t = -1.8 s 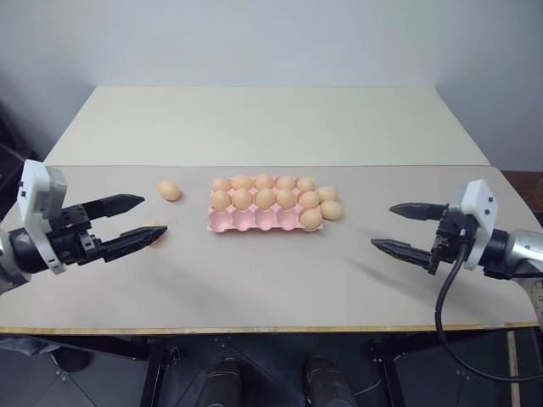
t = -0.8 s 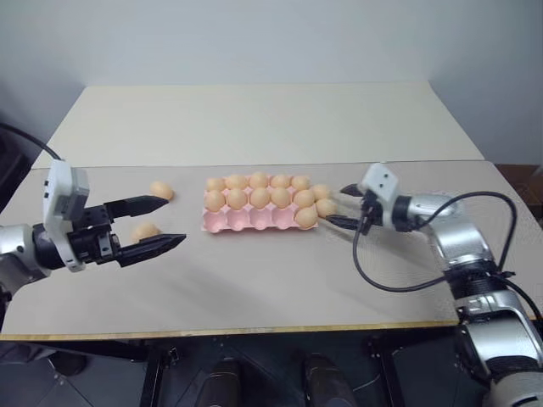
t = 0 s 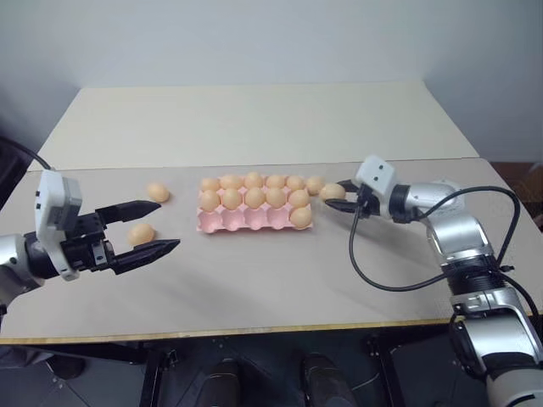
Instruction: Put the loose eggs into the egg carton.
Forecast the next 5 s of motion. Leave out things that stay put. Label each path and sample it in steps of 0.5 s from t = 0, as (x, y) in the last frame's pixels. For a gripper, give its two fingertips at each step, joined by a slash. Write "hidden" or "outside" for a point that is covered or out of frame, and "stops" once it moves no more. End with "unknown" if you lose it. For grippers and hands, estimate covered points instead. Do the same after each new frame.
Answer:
light brown egg: (333, 193) (289, 199) (282, 213) (280, 216) (278, 216) (275, 215) (274, 215) (273, 215) (271, 215) (270, 215) (276, 215)
light brown egg: (316, 185) hidden (320, 186) (318, 186) (316, 185) (312, 185) hidden hidden (295, 178) (242, 206) (250, 217)
left gripper: (161, 205)/(181, 241) (162, 203)/(182, 239) (159, 201)/(180, 235) (148, 200)/(168, 231) (143, 200)/(163, 230) (145, 202)/(166, 234) (141, 203)/(163, 237) (140, 201)/(162, 235) (144, 195)/(165, 228) (145, 196)/(166, 228) (139, 195)/(161, 226)
right gripper: (335, 183)/(324, 202) (288, 187)/(279, 208) (300, 173)/(286, 205) (337, 173)/(322, 207) (350, 174)/(336, 206) (326, 172)/(316, 199) (314, 176)/(309, 197) (315, 170)/(314, 187) (291, 169)/(289, 188) (237, 187)/(236, 217) (259, 164)/(253, 206)

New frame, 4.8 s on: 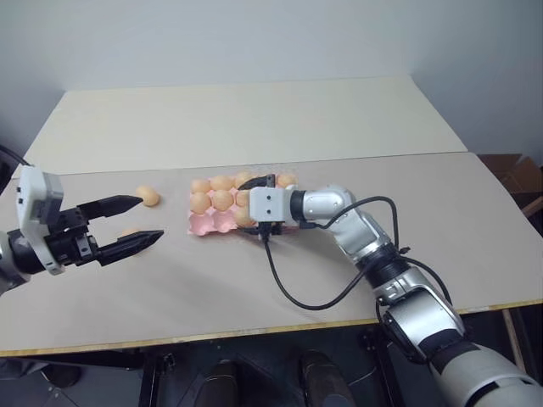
light brown egg: (245, 217) (254, 217) (258, 216) (257, 216) (260, 216) (259, 216) (258, 216) (258, 216) (261, 216) stops
light brown egg: (132, 241) (140, 238) (146, 235) (150, 234) (180, 204) (229, 205) (236, 215) (235, 215) (239, 215) stops
light brown egg: (148, 196) (157, 193) (162, 191) (162, 191) hidden (163, 191) (163, 191) (163, 191) (168, 189) (167, 189) hidden
left gripper: (143, 199)/(164, 231) (134, 196)/(159, 223) (124, 207)/(158, 222) (138, 221)/(169, 232) (174, 195)/(199, 206) (224, 193)/(246, 208) (209, 190)/(235, 212) (128, 180)/(157, 206) (121, 189)/(154, 210) (143, 172)/(177, 175) (158, 182)/(193, 186)
right gripper: (238, 188)/(238, 228) (290, 158)/(280, 200) (342, 174)/(327, 212) (352, 175)/(335, 212) (355, 171)/(336, 208) (359, 171)/(338, 207) (366, 170)/(342, 204) (365, 173)/(343, 207) (368, 176)/(346, 210) (367, 166)/(345, 201) (369, 164)/(346, 199)

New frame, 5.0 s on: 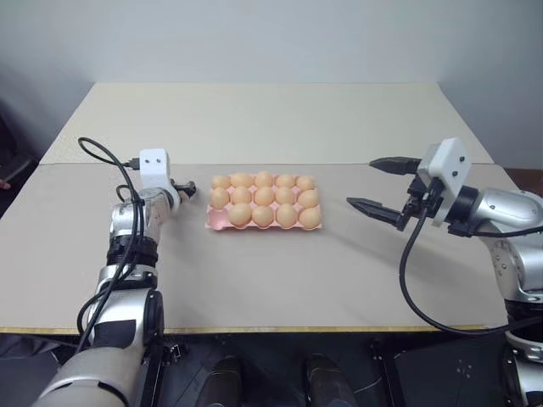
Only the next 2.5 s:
light brown egg: hidden (166, 187) (177, 181) (209, 205) (211, 214) (214, 217)
left gripper: (158, 182)/(193, 186) (157, 182)/(177, 185) (168, 174)/(194, 186) (190, 192)/(209, 212) (152, 189)/(173, 217) (136, 198)/(156, 229)
right gripper: (369, 164)/(346, 199) (372, 162)/(347, 196) (372, 162)/(347, 195) (375, 165)/(349, 197) (380, 174)/(355, 205) (381, 183)/(358, 215)

